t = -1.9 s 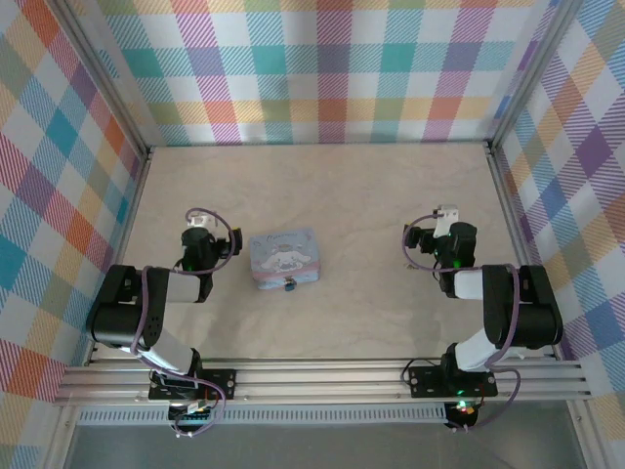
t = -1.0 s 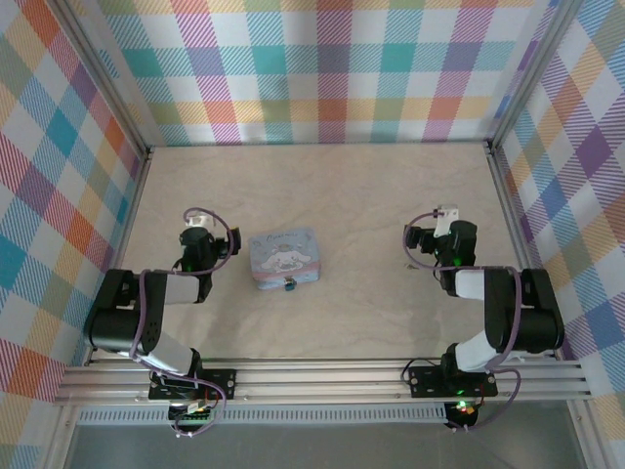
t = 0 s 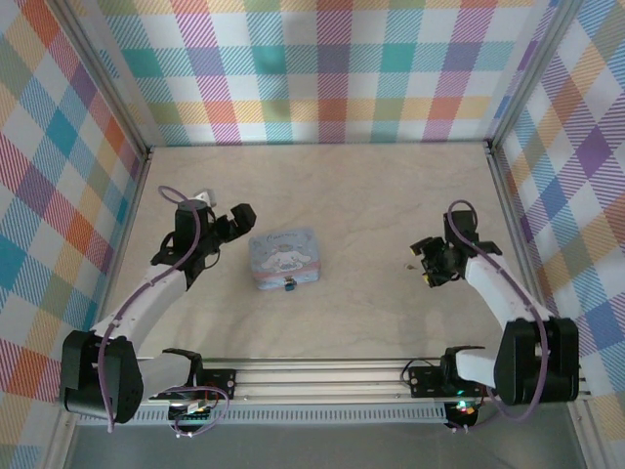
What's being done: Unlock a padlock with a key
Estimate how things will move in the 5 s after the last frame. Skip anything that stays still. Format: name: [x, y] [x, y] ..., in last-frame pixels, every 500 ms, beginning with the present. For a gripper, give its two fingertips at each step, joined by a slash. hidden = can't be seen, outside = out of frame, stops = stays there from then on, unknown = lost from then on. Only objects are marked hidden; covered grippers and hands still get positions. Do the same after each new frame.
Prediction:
small silver key: [412, 267] [412, 267] [412, 267] [412, 267] [407, 262] [384, 239] [351, 223] [323, 226] [316, 225] stops
robot's left gripper: [222, 223]/[250, 212] [226, 225]/[254, 214] [226, 224]/[254, 213] [227, 225]/[255, 214] [232, 226]/[260, 215] [248, 224]/[272, 212] [286, 226]/[295, 203] [309, 230]/[308, 203] [320, 233]/[319, 209] [321, 228]/[320, 211] [321, 224]/[320, 215]
robot's right gripper: [418, 252]/[428, 271] [409, 259]/[415, 273] [409, 261]/[414, 271] [411, 265]/[414, 270] [418, 263]/[418, 264] [405, 238]/[405, 238] [357, 213]/[357, 213] [324, 220]/[325, 220] [319, 216]/[319, 216] stops

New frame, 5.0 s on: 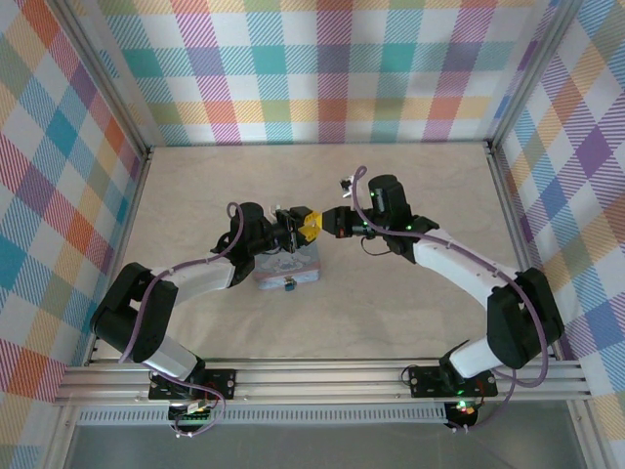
small silver key: [315, 225] [315, 225] [315, 221] [310, 208] [307, 200] [308, 200] [308, 200] [307, 200] [326, 213] hidden hidden
robot's left gripper: [321, 224]/[320, 215] [320, 220]/[320, 218] [321, 219]/[321, 219] [307, 191]/[307, 190] [310, 187]/[310, 187] [310, 187]/[310, 187] [310, 187]/[310, 187] [309, 188]/[310, 188] [289, 188]/[302, 182] [304, 215]/[315, 204] [314, 220]/[321, 209]
robot's right gripper: [319, 217]/[319, 217] [320, 217]/[321, 217] [322, 220]/[324, 220] [321, 216]/[329, 214] [311, 204]/[316, 201] [310, 200]/[314, 199] [309, 198]/[311, 198] [310, 198]/[310, 198] [333, 210]/[333, 210] [340, 215]/[340, 215] [332, 214]/[333, 213]

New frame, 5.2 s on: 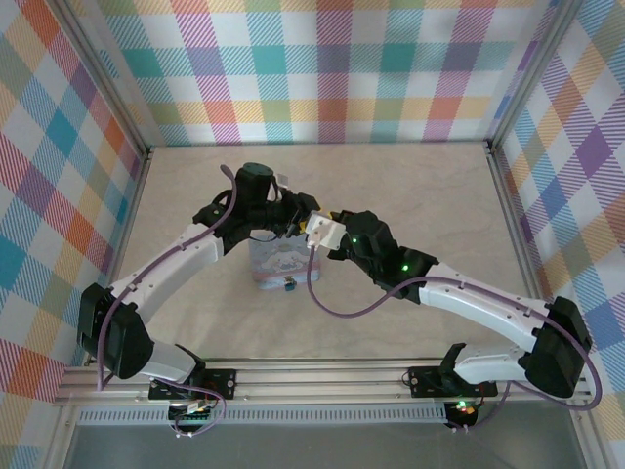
small silver key: hidden hidden [317, 221] [318, 222] [318, 223] [318, 224] [318, 224] [318, 224] [317, 225] [319, 227] [329, 232]
robot's left gripper: [317, 219]/[322, 212] [320, 214]/[320, 214] [316, 209]/[316, 209] [317, 215]/[317, 215] [318, 215]/[318, 215] [319, 216]/[319, 216] [319, 217]/[320, 217] [319, 217]/[319, 217] [320, 216]/[320, 217] [300, 211]/[313, 214] [237, 241]/[263, 229]
robot's right gripper: [330, 214]/[330, 214] [329, 217]/[330, 215] [345, 228]/[359, 208] [338, 228]/[342, 215] [321, 224]/[322, 216] [321, 221]/[324, 211] [319, 223]/[322, 215] [317, 228]/[319, 222] [319, 224]/[320, 222] [322, 226]/[322, 226] [337, 232]/[337, 232]

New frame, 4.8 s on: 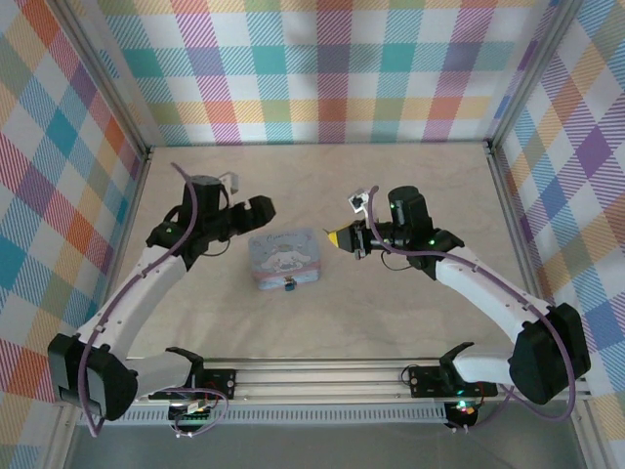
small silver key: [327, 232] [333, 233] [335, 235] [325, 236] [315, 236] [313, 234] [315, 230] [317, 226] [320, 224] [323, 222] [325, 221]
light blue cartoon tin box: [284, 258] [284, 258] [294, 255] [300, 255] [305, 254] [311, 252] [315, 250] [320, 247] [323, 244] [325, 242] [327, 239]
robot's left gripper: [247, 217]/[272, 210] [243, 246]/[269, 235] [264, 238]/[282, 231] [293, 220]/[311, 217] [262, 206]/[285, 203] [248, 245]/[271, 242] [275, 257]/[295, 259] [297, 272]/[316, 276] [304, 266]/[321, 271] [309, 262]/[323, 266] [311, 262]/[323, 266]
robot's right gripper: [333, 232]/[333, 232] [339, 233]/[339, 233] [341, 237]/[341, 237] [338, 246]/[339, 246] [323, 244]/[323, 244] [310, 235]/[311, 235] [322, 227]/[322, 227] [323, 227]/[324, 227] [325, 225]/[325, 225] [329, 221]/[329, 221] [329, 220]/[330, 220]

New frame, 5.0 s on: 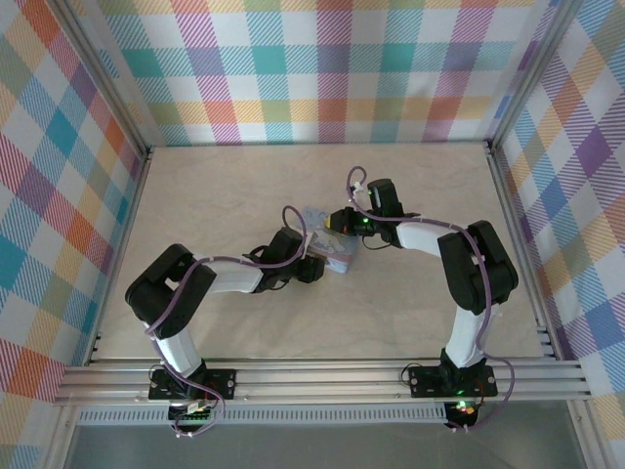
small silver key: [325, 221] [326, 221] [327, 221] [328, 220] [343, 238] [351, 259] [348, 273] [343, 269] [340, 266] [338, 264] [337, 261]
light blue cartoon tin box: [327, 239] [328, 239] [329, 238] [331, 238] [337, 238] [340, 237] [340, 237] [338, 238] stops
robot's left gripper: [311, 262]/[323, 266] [313, 262]/[322, 265] [314, 262]/[324, 266] [317, 262]/[324, 265] [323, 267]/[329, 268] [333, 258]/[339, 259] stops
robot's right gripper: [329, 220]/[330, 220] [330, 220]/[330, 220] [330, 220]/[330, 220] [332, 219]/[332, 219] [349, 228]/[349, 228] [354, 262]/[354, 262] [352, 273]/[352, 273] [347, 270]/[348, 270] [345, 266]/[345, 266] [343, 264]/[343, 264] [341, 261]/[341, 261]

